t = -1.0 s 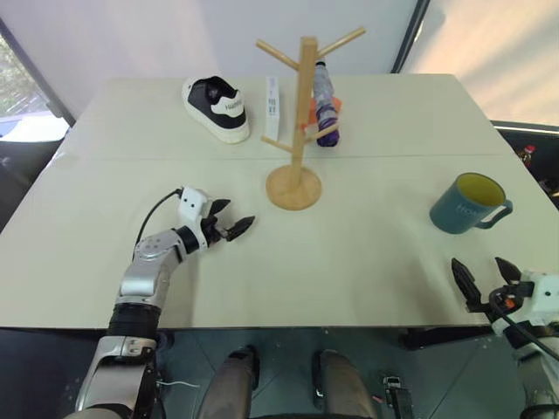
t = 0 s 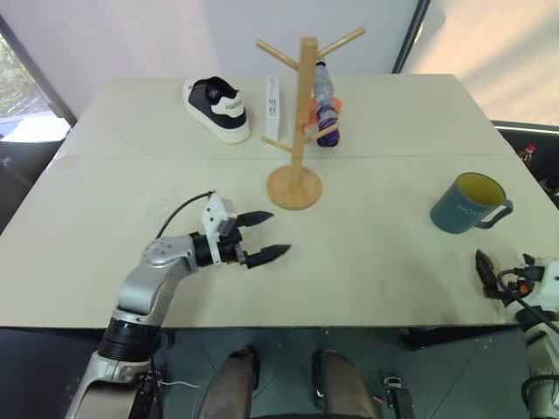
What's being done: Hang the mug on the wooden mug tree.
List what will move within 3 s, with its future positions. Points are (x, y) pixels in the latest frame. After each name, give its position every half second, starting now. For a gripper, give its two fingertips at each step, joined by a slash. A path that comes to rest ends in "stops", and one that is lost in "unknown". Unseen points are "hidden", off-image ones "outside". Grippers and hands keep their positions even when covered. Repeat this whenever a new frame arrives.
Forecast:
teal mug with green interior: (469, 203) (468, 204) (467, 205) (466, 207) (399, 189) (332, 171) (280, 158)
left gripper: (273, 215)/(291, 246) (290, 220)/(305, 256) (292, 218)/(308, 256) (293, 216)/(309, 254) (264, 199)/(283, 234) (235, 183)/(257, 215) (212, 168)/(236, 198)
right gripper: (478, 250)/(524, 254) (481, 236)/(518, 238) (479, 227)/(503, 225) (478, 221)/(489, 216) (413, 200)/(423, 194) (348, 178)/(357, 172) (297, 161)/(305, 155)

